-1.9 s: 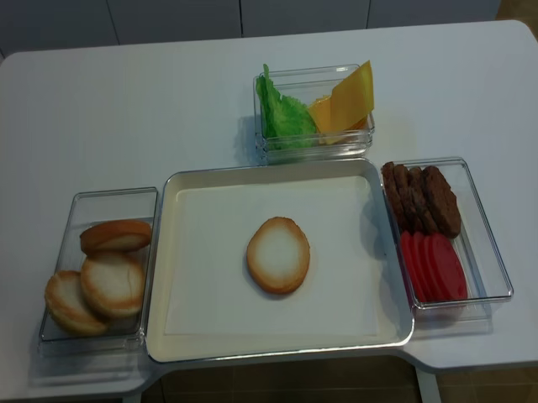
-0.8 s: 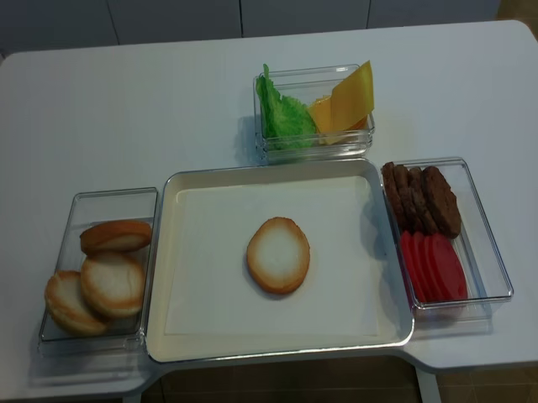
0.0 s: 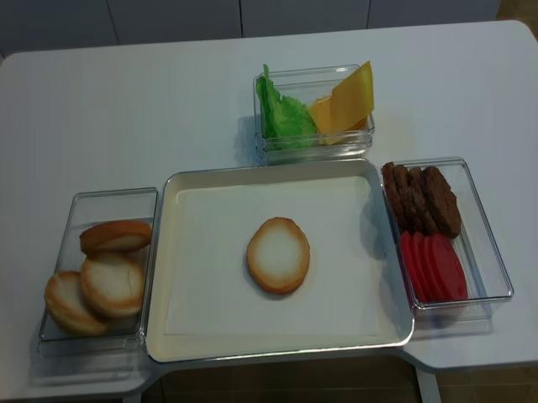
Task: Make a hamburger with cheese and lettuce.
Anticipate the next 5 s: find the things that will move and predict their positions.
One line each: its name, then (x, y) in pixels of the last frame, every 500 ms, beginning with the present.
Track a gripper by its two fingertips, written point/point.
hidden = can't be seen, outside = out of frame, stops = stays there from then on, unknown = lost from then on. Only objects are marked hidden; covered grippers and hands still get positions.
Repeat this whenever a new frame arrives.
black robot gripper: outside outside (442, 39)/(449, 30) (391, 47)/(397, 37) (305, 59)/(311, 49) (269, 71)/(277, 59) (260, 86)/(270, 74) (261, 95)/(272, 83) (263, 101)/(274, 89) (266, 101)/(273, 94) (270, 101)/(272, 98)

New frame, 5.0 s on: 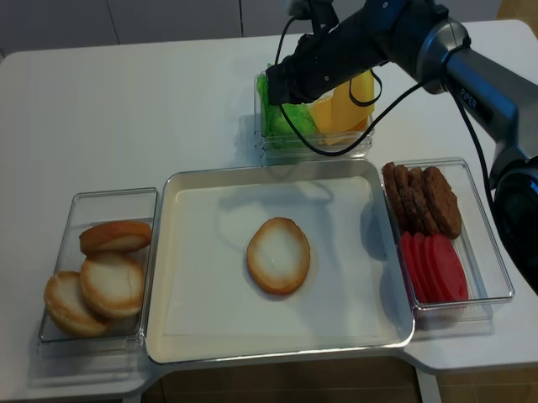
green lettuce leaf: (273, 107) (273, 101) (278, 89) (286, 73) (310, 51) (341, 130) (324, 215) (317, 195) (309, 207) (304, 220) (299, 234)
black robot gripper: (270, 102)/(272, 98) (270, 95)/(272, 92) (275, 81)/(278, 78) (286, 62)/(289, 58) (311, 29)/(314, 26) (341, 112)/(345, 109) (320, 199)/(325, 196) (312, 189)/(317, 186) (303, 200)/(308, 197) (297, 209)/(302, 207) (290, 219)/(295, 216)

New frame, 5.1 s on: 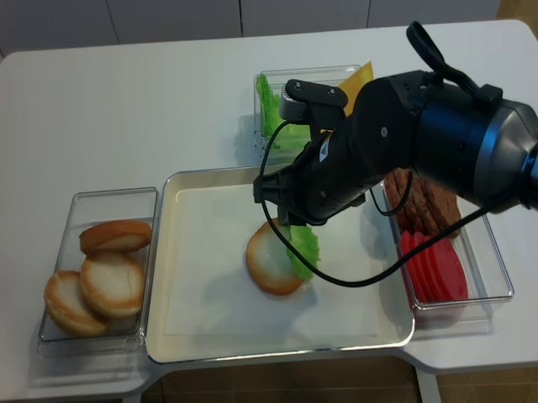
green lettuce leaf: (298, 236) (295, 238) (291, 249) (284, 251) stops
black robot gripper: (289, 220)/(294, 217) (285, 222)/(290, 220) (277, 225)/(305, 222) (264, 225)/(301, 225) (333, 214)/(372, 210) (439, 180)/(479, 175) (490, 177)/(531, 172) outside outside outside outside

